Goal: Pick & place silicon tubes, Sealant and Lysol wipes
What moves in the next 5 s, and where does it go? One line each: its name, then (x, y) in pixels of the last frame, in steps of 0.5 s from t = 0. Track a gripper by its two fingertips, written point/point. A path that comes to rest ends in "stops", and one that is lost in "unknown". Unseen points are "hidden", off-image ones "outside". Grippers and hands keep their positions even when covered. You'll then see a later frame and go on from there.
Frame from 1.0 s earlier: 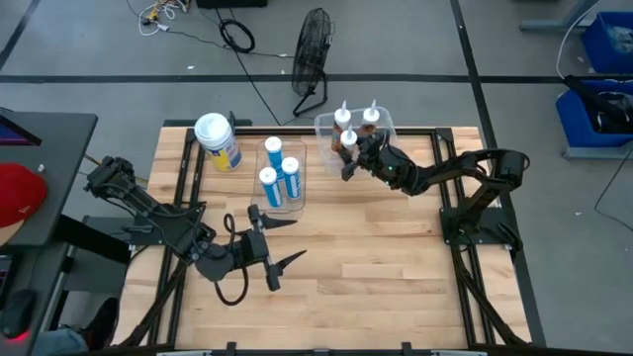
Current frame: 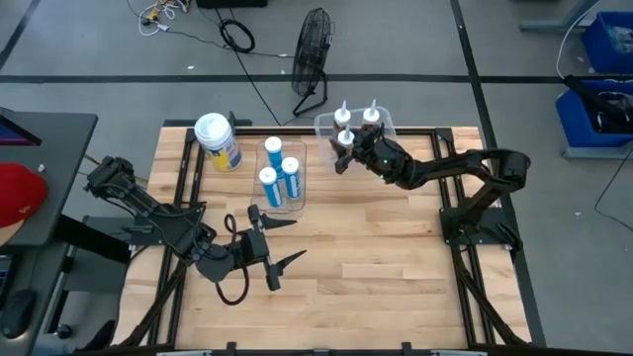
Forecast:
robot's left gripper: (298, 221)/(307, 250) (298, 221)/(306, 250) (298, 221)/(306, 250) (298, 216)/(307, 243) (313, 204)/(315, 212) (307, 203)/(307, 204) (268, 198)/(268, 198) (248, 194)/(248, 194) (236, 193)/(236, 193) (242, 195)/(242, 195) (247, 200)/(247, 201)
robot's right gripper: (330, 140)/(342, 128) (337, 132)/(350, 120) (337, 124)/(350, 111) (338, 126)/(349, 109) (361, 171)/(362, 168) (362, 189)/(362, 189) (361, 192)/(362, 191) (362, 191)/(362, 191) (362, 191)/(362, 191) (362, 190)/(362, 190) (377, 192)/(377, 192)

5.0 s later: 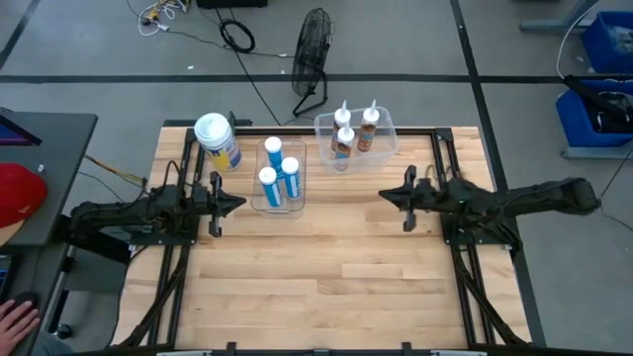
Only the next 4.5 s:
robot's right gripper: (377, 192)/(377, 192) (394, 190)/(394, 190) (403, 194)/(403, 194) (398, 200)/(398, 200) (395, 202)/(395, 202) (394, 205)/(394, 205) stops

